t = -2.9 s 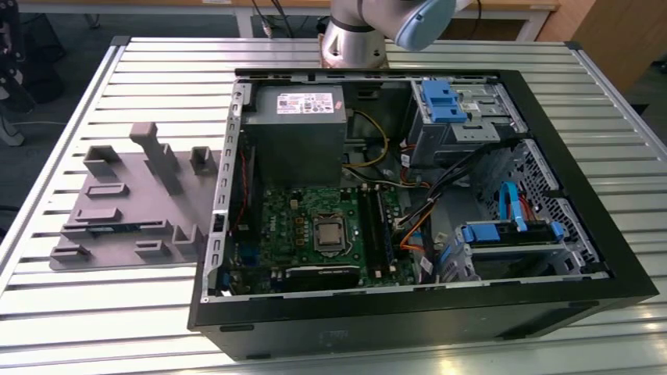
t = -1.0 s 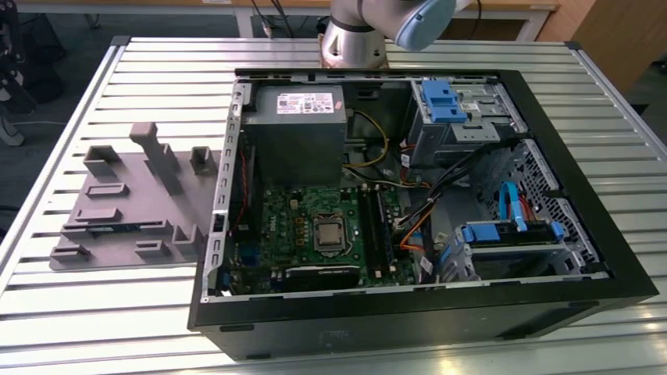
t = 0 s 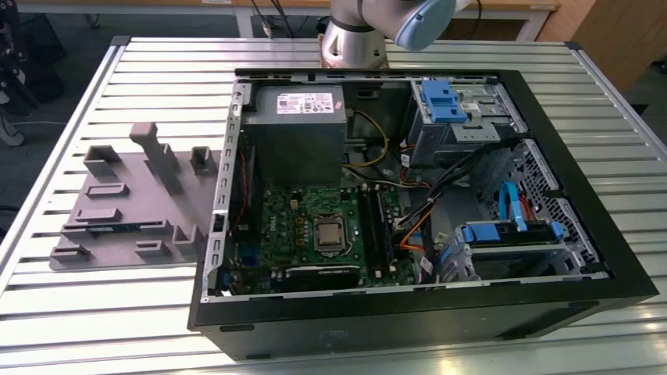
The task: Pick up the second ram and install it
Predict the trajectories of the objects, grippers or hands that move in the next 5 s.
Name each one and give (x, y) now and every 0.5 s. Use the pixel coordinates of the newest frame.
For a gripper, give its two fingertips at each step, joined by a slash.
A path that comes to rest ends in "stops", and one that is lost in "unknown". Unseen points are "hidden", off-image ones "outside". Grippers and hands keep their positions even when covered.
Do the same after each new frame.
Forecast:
gripper: (33, 116)/(29, 121) (36, 113)/(27, 126) (38, 114)/(28, 128) (38, 115)/(29, 129) (39, 116)/(30, 129) (40, 117)/(31, 130) stops

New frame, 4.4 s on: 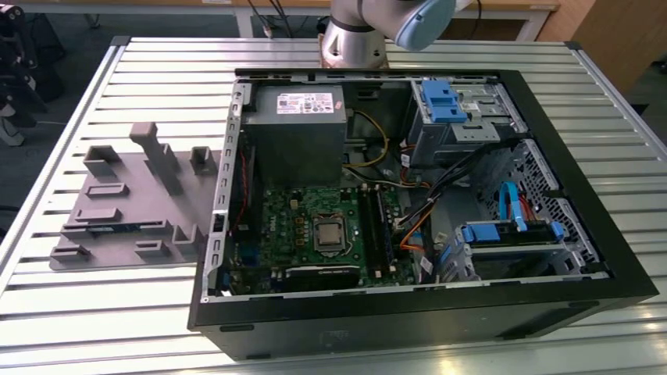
gripper: (43, 119)/(33, 133) (43, 120)/(34, 134) (44, 121)/(35, 134) (47, 124)/(38, 138) (50, 128)/(42, 141) (50, 128)/(42, 142) (51, 129)/(43, 143) (52, 130)/(44, 144) stops

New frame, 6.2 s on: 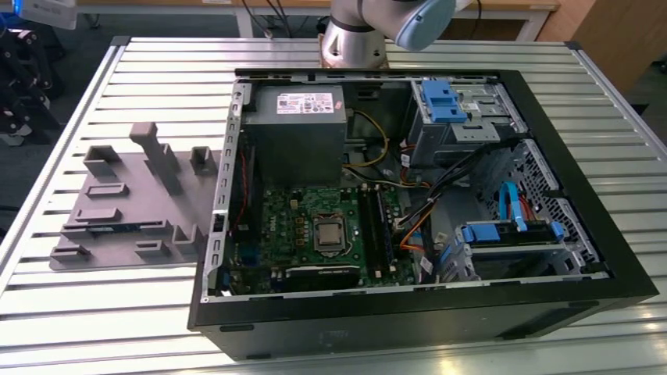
gripper: (56, 136)/(47, 149) (59, 139)/(51, 153) (59, 140)/(51, 153) (61, 141)/(53, 155) (61, 142)/(53, 155) (62, 143)/(54, 156) (63, 144)/(55, 157) (64, 145)/(56, 159) stops

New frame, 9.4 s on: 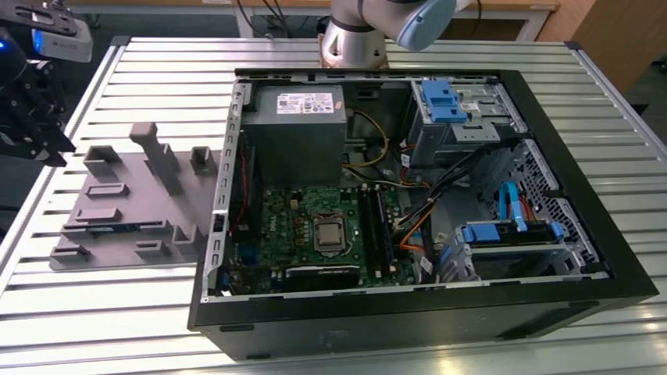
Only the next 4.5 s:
gripper: (70, 157)/(63, 170) (73, 159)/(65, 172) (74, 160)/(66, 174) (74, 162)/(67, 176) (75, 164)/(68, 177) stops

